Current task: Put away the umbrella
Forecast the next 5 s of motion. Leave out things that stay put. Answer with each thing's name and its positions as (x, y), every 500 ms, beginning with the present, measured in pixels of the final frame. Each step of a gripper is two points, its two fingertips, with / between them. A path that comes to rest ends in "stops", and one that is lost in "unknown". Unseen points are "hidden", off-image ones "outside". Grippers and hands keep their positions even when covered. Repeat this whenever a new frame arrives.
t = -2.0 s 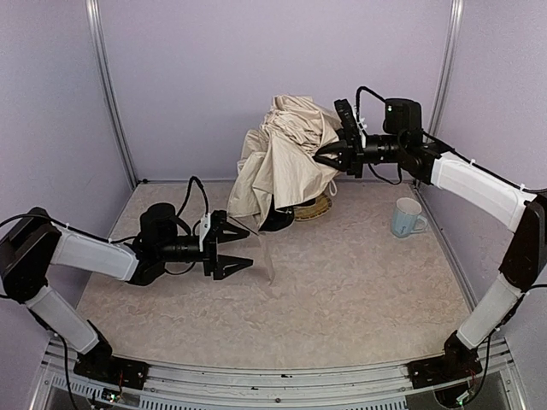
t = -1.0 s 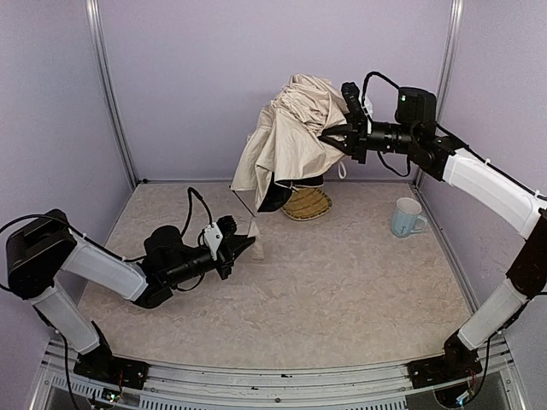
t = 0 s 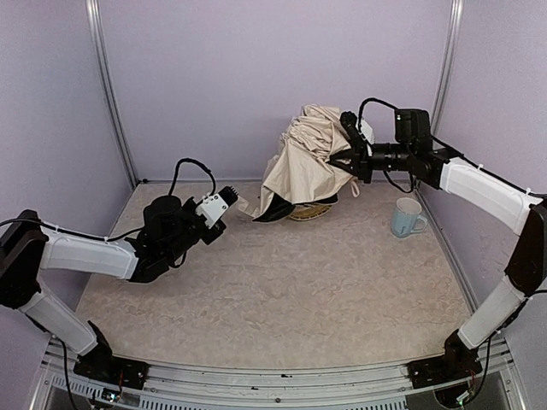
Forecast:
beige folding umbrella: (307, 162) (297, 165) (296, 148) (294, 136) (293, 130) (294, 130) (295, 131) (295, 131) (294, 132) (285, 143) (275, 155)
robot's left gripper: (225, 202)/(225, 202) (239, 232)/(252, 264) (196, 174)/(219, 198) (244, 214)/(246, 240) (240, 221)/(239, 246) (258, 223)/(256, 242) (265, 239)/(262, 254) (267, 245)/(264, 257) (269, 255)/(265, 264) (251, 238)/(251, 238) (235, 231)/(235, 231)
robot's right gripper: (326, 158)/(328, 154) (318, 157)/(319, 152) (319, 137)/(319, 131) (319, 129)/(319, 123) (318, 121)/(318, 115) (318, 123)/(318, 117) (318, 124)/(318, 117) (318, 123)/(318, 117) (318, 123)/(319, 117) (319, 122)/(320, 116) (307, 135)/(307, 129)

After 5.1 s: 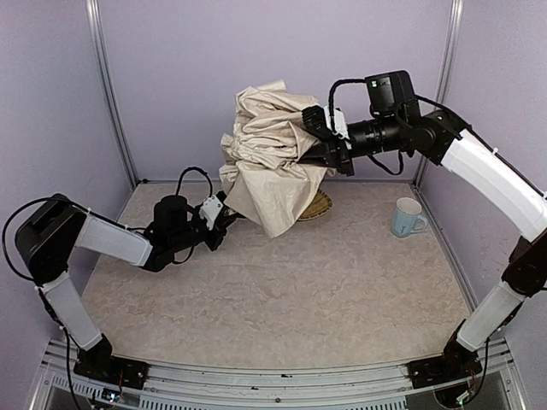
beige folding umbrella: (273, 158) (247, 240) (260, 279) (260, 295) (261, 298) (266, 303) (271, 302) (274, 292) (278, 281) stops
robot's left gripper: (233, 217)/(233, 217) (247, 187)/(247, 187) (260, 200)/(260, 200) (240, 165)/(262, 186) (195, 155)/(224, 169) (251, 256)/(263, 295) (256, 287)/(261, 319) (261, 289)/(265, 303) (269, 288)/(271, 294) stops
robot's right gripper: (292, 156)/(291, 149) (260, 253)/(258, 246) (271, 300)/(269, 295) (271, 323)/(269, 319) (271, 319)/(270, 316) (275, 313)/(275, 311) (278, 307)/(277, 306) (280, 303)/(279, 298) (299, 264)/(305, 245) (285, 308)/(281, 274) (282, 302)/(278, 280)

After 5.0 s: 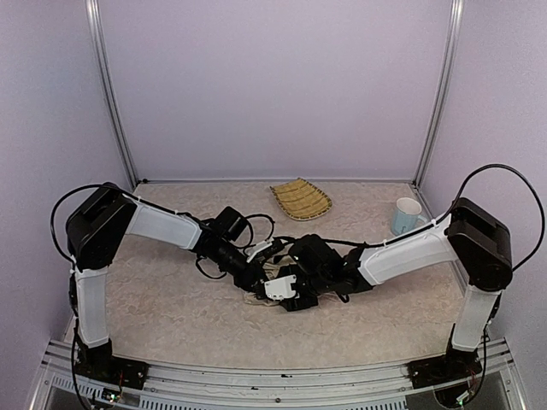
beige folding umbrella: (279, 281) (277, 279) (276, 277) (274, 291) (274, 295) (276, 293) (288, 283) (285, 278) (285, 278) (284, 277) (281, 274)
robot's left gripper: (271, 291)/(272, 294) (269, 288)/(271, 294) (240, 250)/(248, 263) (257, 279)/(262, 310) (270, 281)/(273, 293) (269, 290)/(270, 290) (280, 282)/(280, 282) (277, 281)/(277, 281) (277, 281)/(277, 281) (274, 280)/(274, 280) (246, 265)/(252, 272)
robot's right gripper: (282, 302)/(278, 280) (279, 296)/(278, 285) (278, 295)/(277, 286) (279, 305)/(278, 301) (278, 305)/(278, 303) (278, 305)/(278, 302) (296, 293)/(301, 283) (294, 288)/(298, 264) (292, 304)/(288, 273) (290, 294)/(287, 273) (286, 293)/(285, 280)

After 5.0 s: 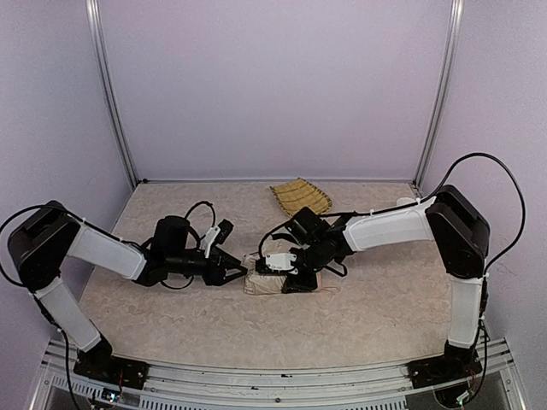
beige folding umbrella: (280, 273) (281, 281) (280, 290) (284, 288) (292, 283) (293, 281) (292, 277) (291, 276) (290, 277) (288, 278) (287, 280)
robot's left gripper: (241, 264)/(247, 271) (259, 285)/(262, 307) (266, 285)/(267, 309) (275, 280)/(275, 301) (283, 281)/(284, 296) (282, 280)/(284, 291) (282, 278)/(283, 285) (281, 277)/(283, 283) (282, 277)/(283, 283) (279, 274)/(281, 283) (245, 261)/(250, 276)
robot's right gripper: (285, 294)/(285, 281) (285, 303)/(285, 295) (285, 307)/(284, 300) (288, 304)/(288, 298) (302, 297)/(303, 283) (308, 281)/(312, 260) (300, 307)/(299, 280) (293, 299)/(292, 269) (299, 294)/(298, 265) (295, 287)/(295, 277) (293, 296)/(293, 287)

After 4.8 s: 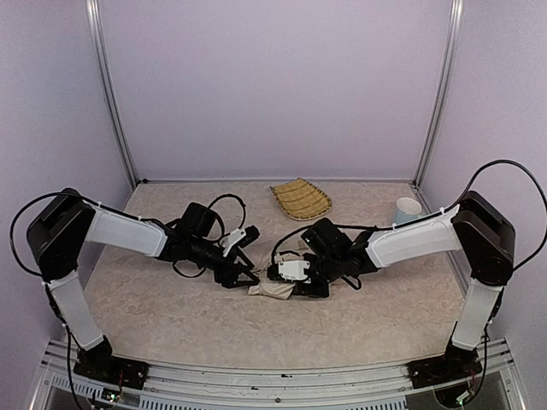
robot's left gripper: (254, 268)/(258, 282) (253, 274)/(256, 298) (267, 277)/(268, 300) (276, 286)/(276, 298) (279, 284)/(280, 292) (278, 286)/(278, 291) (277, 287)/(277, 292) (273, 292)/(273, 296) (270, 290)/(271, 295) (246, 258)/(253, 282) (236, 249)/(246, 285)
robot's right gripper: (294, 293)/(294, 284) (293, 297)/(293, 290) (291, 302)/(290, 296) (293, 298)/(292, 286) (312, 273)/(316, 251) (313, 298)/(314, 272) (302, 300)/(300, 268) (295, 295)/(290, 272) (291, 288)/(289, 276) (289, 289)/(287, 278) (292, 292)/(291, 283)

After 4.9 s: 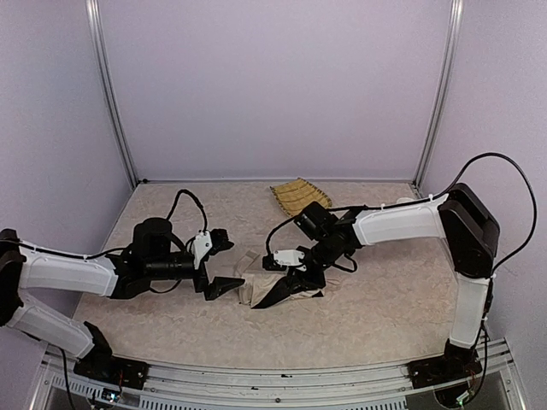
beige folding umbrella: (283, 286) (284, 286) (284, 283) (286, 279) (287, 275) (286, 277) (284, 281) (283, 284) (286, 284) (298, 271) (303, 261)
robot's left gripper: (233, 246)/(243, 281) (250, 263)/(256, 300) (270, 272)/(271, 301) (276, 282)/(277, 292) (275, 279)/(276, 287) (275, 286)/(276, 291) (274, 291)/(274, 295) (268, 277)/(271, 293) (244, 224)/(257, 251) (227, 213)/(239, 229) (236, 248)/(252, 271)
robot's right gripper: (291, 293)/(290, 284) (292, 292)/(291, 284) (291, 286)/(291, 281) (289, 286)/(290, 279) (305, 273)/(309, 256) (295, 294)/(296, 260) (285, 296)/(282, 268) (283, 294)/(281, 283) (286, 292)/(285, 280) (297, 283)/(297, 272) (303, 265)/(305, 254)

